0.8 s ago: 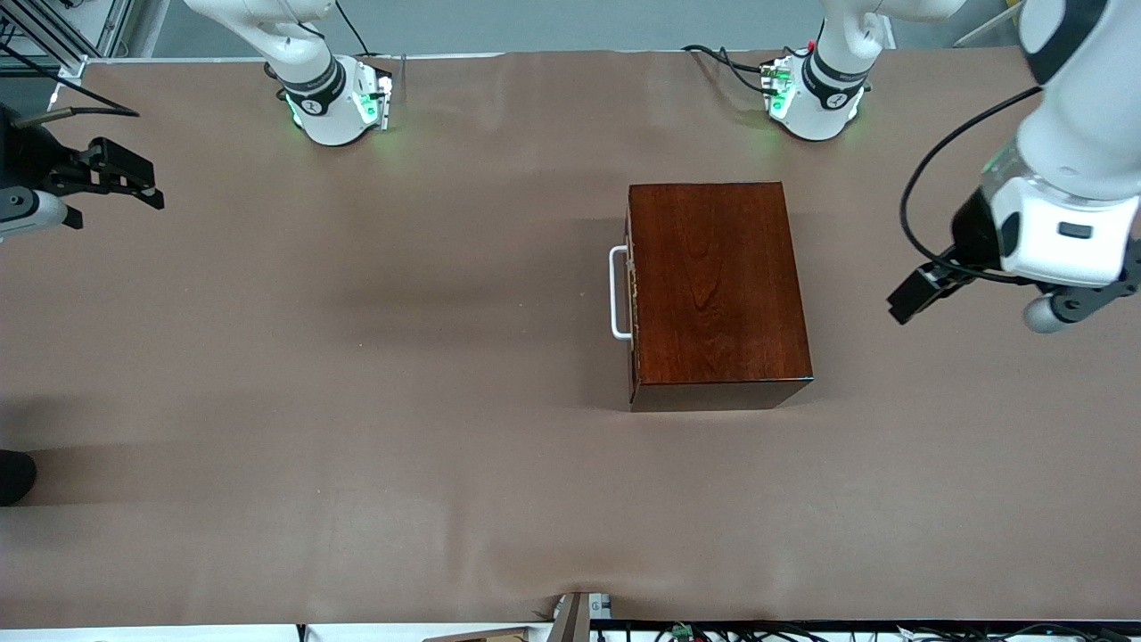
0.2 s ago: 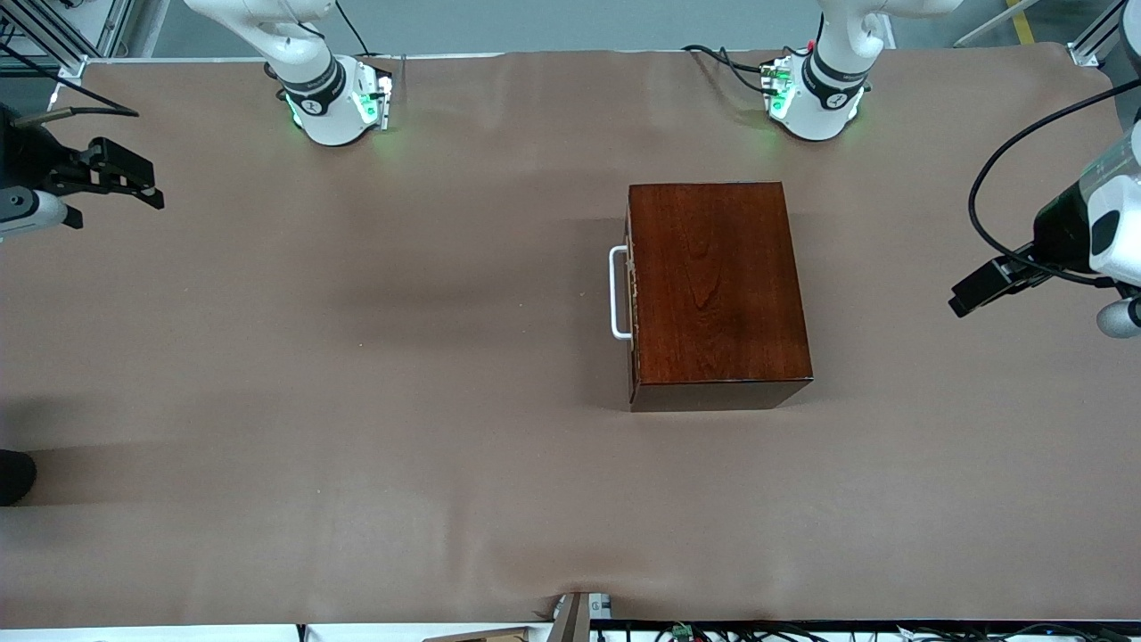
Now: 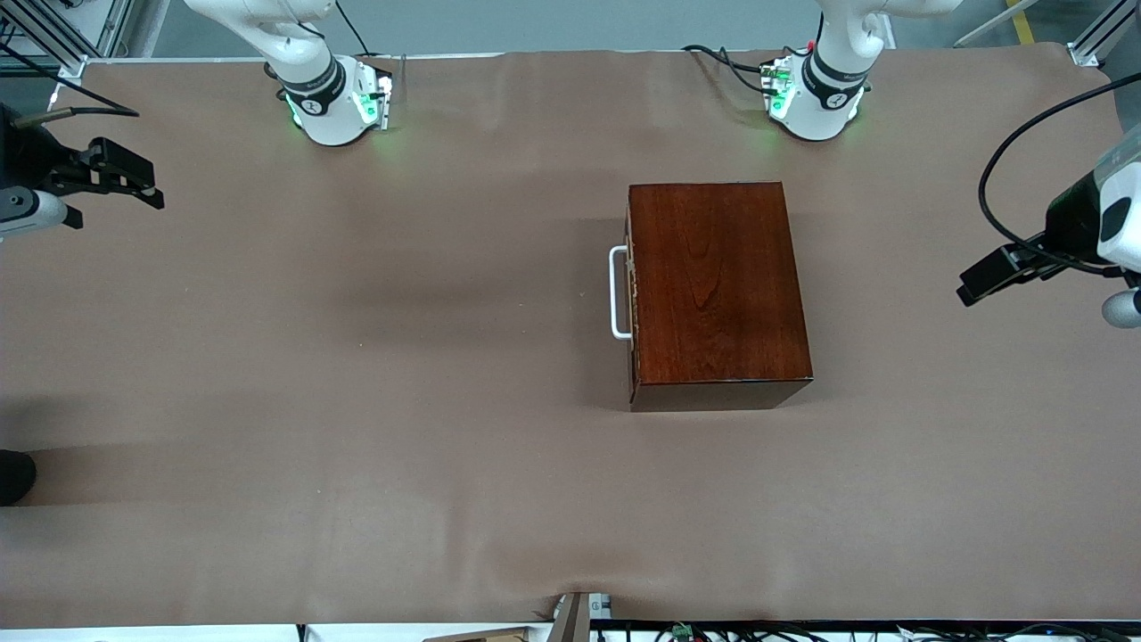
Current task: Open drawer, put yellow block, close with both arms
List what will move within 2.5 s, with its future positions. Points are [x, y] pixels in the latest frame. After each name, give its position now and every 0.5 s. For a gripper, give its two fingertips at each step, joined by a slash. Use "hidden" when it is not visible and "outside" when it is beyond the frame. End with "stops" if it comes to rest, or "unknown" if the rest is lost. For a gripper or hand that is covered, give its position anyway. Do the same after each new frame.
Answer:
robot's left gripper: [967, 298]/[1037, 274] [995, 286]/[1072, 271] [994, 271]/[1073, 260] [994, 236]/[1073, 230] [966, 203]/[1042, 199] [953, 184]/[1031, 183]

